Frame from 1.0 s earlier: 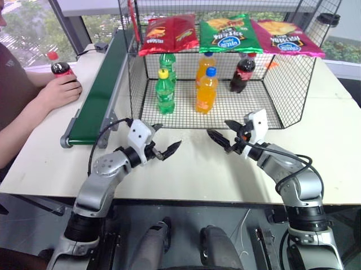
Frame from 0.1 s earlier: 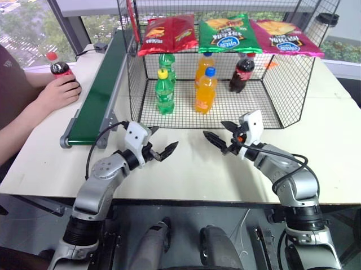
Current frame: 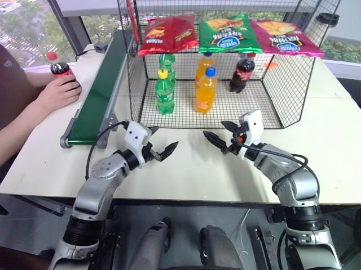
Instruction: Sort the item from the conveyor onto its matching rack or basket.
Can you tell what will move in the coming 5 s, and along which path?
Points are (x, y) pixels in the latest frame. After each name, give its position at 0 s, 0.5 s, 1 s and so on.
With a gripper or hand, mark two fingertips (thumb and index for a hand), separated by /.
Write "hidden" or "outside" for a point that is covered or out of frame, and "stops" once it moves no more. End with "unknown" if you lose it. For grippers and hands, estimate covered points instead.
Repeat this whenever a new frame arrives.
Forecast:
cola bottle with red cap: (64, 74) (74, 65) (111, 31) (107, 41) (102, 54) (92, 71) (82, 92) (70, 113) (63, 92) (149, 104) (186, 117)
left gripper: (160, 127)/(179, 141) (159, 126)/(178, 140) (157, 122)/(177, 137) (102, 98)/(128, 109) (54, 116)/(86, 119) (64, 117)/(94, 119) (71, 118)/(99, 119) (68, 118)/(98, 118) (71, 99)/(99, 97) (151, 113)/(169, 124) (185, 123)/(201, 137)
right gripper: (203, 132)/(221, 122) (201, 133)/(218, 123) (196, 138)/(212, 125) (183, 141)/(196, 121) (177, 144)/(189, 120) (176, 143)/(188, 120) (178, 136)/(192, 115) (179, 133)/(193, 113) (181, 135)/(195, 115) (188, 110)/(204, 94) (184, 107)/(204, 91)
hand on the left: (65, 76)/(76, 77) (75, 66)/(85, 68) (111, 30)/(121, 32) (56, 86)/(65, 83) (25, 134)/(28, 141) (29, 128)/(33, 134) (36, 121)/(42, 126) (46, 101)/(54, 97) (37, 125)/(44, 128) (29, 133)/(34, 138) (53, 90)/(58, 88)

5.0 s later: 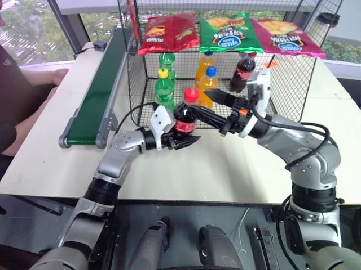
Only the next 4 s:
cola bottle with red cap: (186, 117) (191, 118) (197, 118) (204, 114) (227, 103) (248, 94) (252, 92) (249, 93) (247, 95)
left gripper: (185, 123)/(201, 137) (189, 124)/(206, 138) (190, 126)/(207, 142) (186, 132)/(196, 155) (175, 129)/(190, 149) (170, 128)/(188, 145) (169, 127)/(187, 144) (168, 127)/(186, 143) (166, 126)/(184, 142)
right gripper: (184, 107)/(204, 91) (188, 107)/(201, 94) (193, 104)/(202, 95) (204, 99)/(213, 92) (228, 89)/(238, 83) (249, 80)/(259, 76) (251, 79)/(265, 75) (246, 83)/(265, 76) (241, 88)/(266, 78)
hand on the left: (53, 90)/(58, 88) (36, 119)/(41, 121) (28, 134)/(32, 139) stops

